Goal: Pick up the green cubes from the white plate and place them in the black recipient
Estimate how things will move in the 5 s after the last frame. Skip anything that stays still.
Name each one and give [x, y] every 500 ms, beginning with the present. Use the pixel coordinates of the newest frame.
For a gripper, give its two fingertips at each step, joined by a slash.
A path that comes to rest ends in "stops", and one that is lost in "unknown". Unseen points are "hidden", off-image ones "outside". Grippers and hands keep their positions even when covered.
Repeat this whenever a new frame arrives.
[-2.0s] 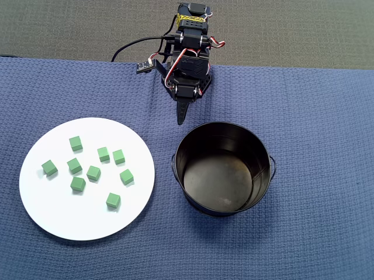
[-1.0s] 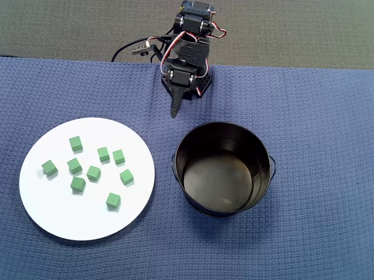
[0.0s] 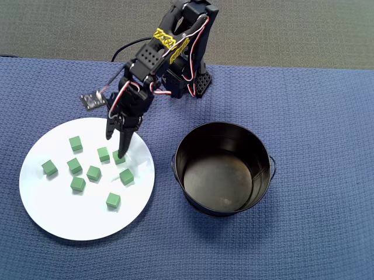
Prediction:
green cube: [119, 156] [119, 156] [118, 156] [118, 156] [116, 146] [147, 119] [196, 141] [216, 174] stops
gripper: [107, 143]/[114, 155] [111, 149]/[121, 162] [114, 153]/[122, 163] [114, 154]/[117, 159] [113, 147]/[114, 148] [141, 115]/[141, 117] [199, 142]/[199, 144] [218, 148]/[226, 159] [159, 136]/[164, 145] [102, 150]/[110, 162] [113, 161]/[121, 170]

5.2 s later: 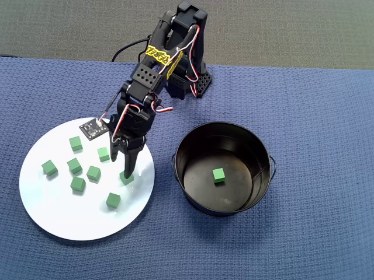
green cube: [126, 177] [126, 177] [126, 177] [126, 177] [117, 166] [147, 153] [209, 144] [240, 201] stops
gripper: [113, 165]/[121, 174] [113, 170]/[121, 179] [122, 175]/[130, 183] [123, 177]/[130, 184] [120, 178]/[121, 179] [129, 134]/[129, 135] [209, 146]/[210, 147] [216, 146]/[228, 156] [124, 149]/[126, 151] [106, 145]/[110, 154] [97, 144]/[100, 153]

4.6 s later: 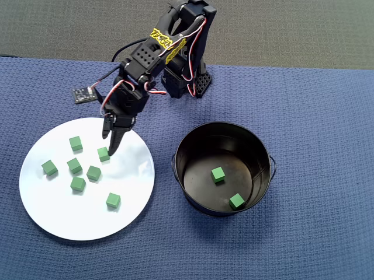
green cube: [103, 154] [103, 154] [103, 154] [103, 152] [104, 142] [143, 117] [187, 148] [223, 188] [221, 196] stops
gripper: [103, 142]/[106, 151] [96, 145]/[99, 154] [98, 148]/[101, 155] [98, 149]/[100, 154] [100, 144]/[100, 145] [129, 113]/[130, 114] [200, 139]/[201, 140] [218, 148]/[229, 159] [138, 135]/[143, 143] [89, 130]/[90, 137] [76, 135]/[77, 142]

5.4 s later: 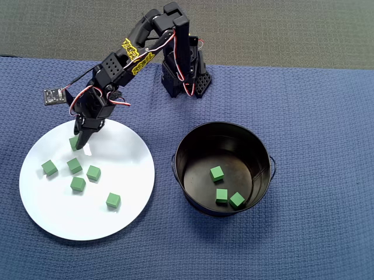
green cube: [221, 196] [221, 196] [221, 196] [222, 195] [225, 192] [227, 190] [230, 187] stops
green cube: [75, 143] [75, 140] [79, 129] [107, 115] [139, 136] [171, 156] [196, 172] stops
gripper: [74, 138]/[75, 144] [71, 139]/[72, 141] [68, 127]/[68, 129] [119, 114]/[118, 114] [202, 133]/[202, 133] [211, 142]/[214, 145] [121, 141]/[123, 147] [91, 148]/[95, 156] [89, 155]/[96, 163] [87, 156]/[96, 163] [81, 162]/[92, 169]

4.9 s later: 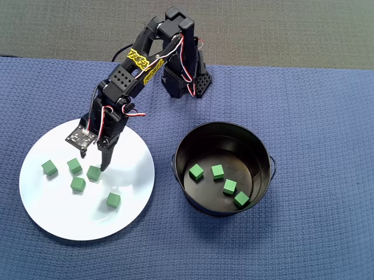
green cube: [93, 173] [93, 173] [93, 173] [93, 173] [93, 173] [93, 167] [93, 160] [123, 149] [174, 135] [198, 153] [203, 194]
gripper: [83, 162]/[94, 169] [81, 165]/[92, 171] [84, 168]/[94, 174] [83, 171]/[93, 177] [83, 173]/[92, 179] [81, 174]/[83, 176] [83, 167]/[84, 168] [98, 149]/[100, 150] [156, 124]/[157, 124] [215, 154]/[216, 156] [206, 156]/[214, 162]

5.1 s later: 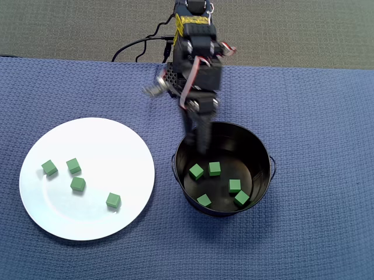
gripper: [192, 148]/[199, 152] [105, 140]/[111, 145] [93, 146]/[99, 152] [90, 151]/[96, 157] [86, 153]/[91, 158] [83, 154]/[90, 160] [70, 156]/[76, 163] [68, 157]/[72, 165] [71, 163]/[76, 170] [71, 164]/[73, 167] [70, 161]/[72, 163]

